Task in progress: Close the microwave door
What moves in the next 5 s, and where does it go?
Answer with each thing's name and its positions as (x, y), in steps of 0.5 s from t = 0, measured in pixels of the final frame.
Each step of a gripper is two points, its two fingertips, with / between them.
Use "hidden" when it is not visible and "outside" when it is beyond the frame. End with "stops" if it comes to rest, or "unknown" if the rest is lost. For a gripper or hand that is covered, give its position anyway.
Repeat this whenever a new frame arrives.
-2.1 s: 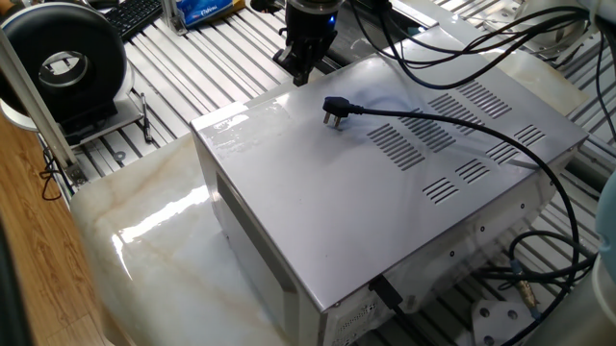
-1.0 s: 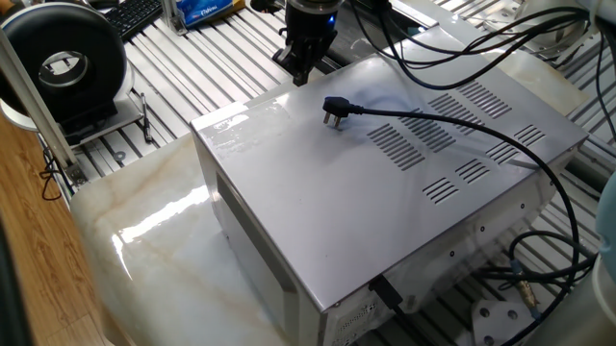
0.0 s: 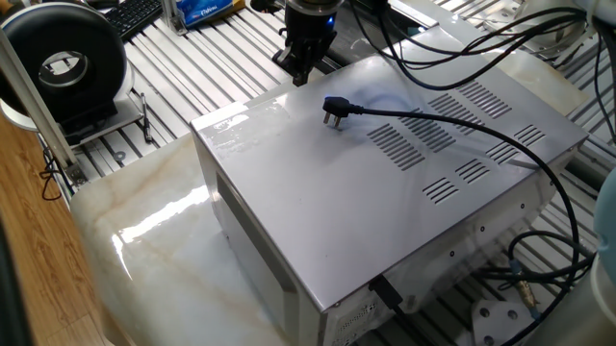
gripper: (297, 85)/(297, 84) (297, 82)/(297, 81) (296, 86)/(296, 86) (291, 89)/(292, 88) (269, 83)/(270, 83) (277, 91)/(278, 91) (272, 86)/(273, 86) (297, 76)/(298, 76) (306, 84)/(307, 84) (306, 88)/(307, 88) (305, 91)/(305, 91)

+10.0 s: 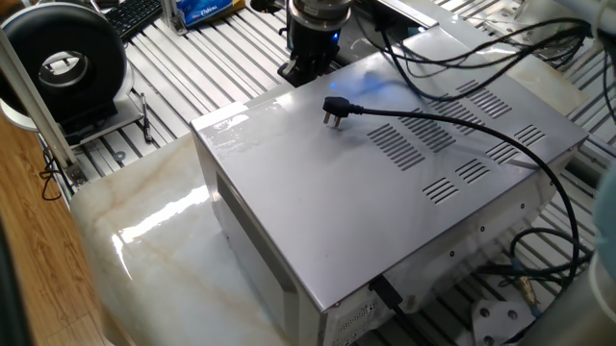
gripper: (299, 97)/(300, 96) (295, 91)/(295, 91) (294, 92)/(294, 92) (295, 91)/(296, 91) (306, 73)/(306, 73) (312, 70)/(312, 70) (320, 69)/(320, 68) (307, 67)/(307, 66) (301, 63)/(301, 62) (314, 39)/(314, 39) (314, 25)/(314, 25)

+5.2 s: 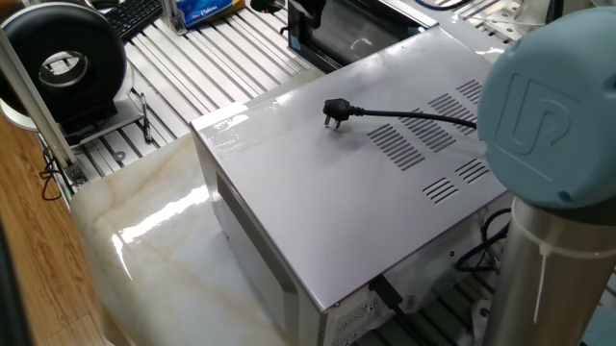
gripper: (309, 28)/(310, 28) (290, 24)/(290, 24) (300, 10)/(300, 10) outside outside outside outside outside outside outside outside

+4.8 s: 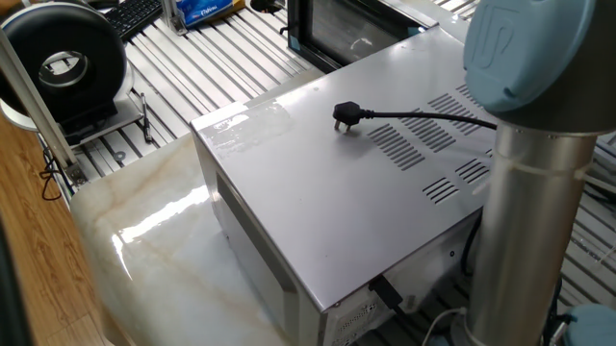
microwave door: (356, 35) (353, 37) (347, 39) (339, 47) (333, 53) (328, 62) (324, 73) (324, 82) (326, 93) (328, 98) (328, 99)
gripper: outside outside outside outside (307, 3)/(307, 3) (299, 18)/(299, 17) (295, 28)/(296, 28) (288, 46)/(288, 46) (282, 58)/(283, 58) (289, 63)/(290, 62) (296, 66)/(296, 65)

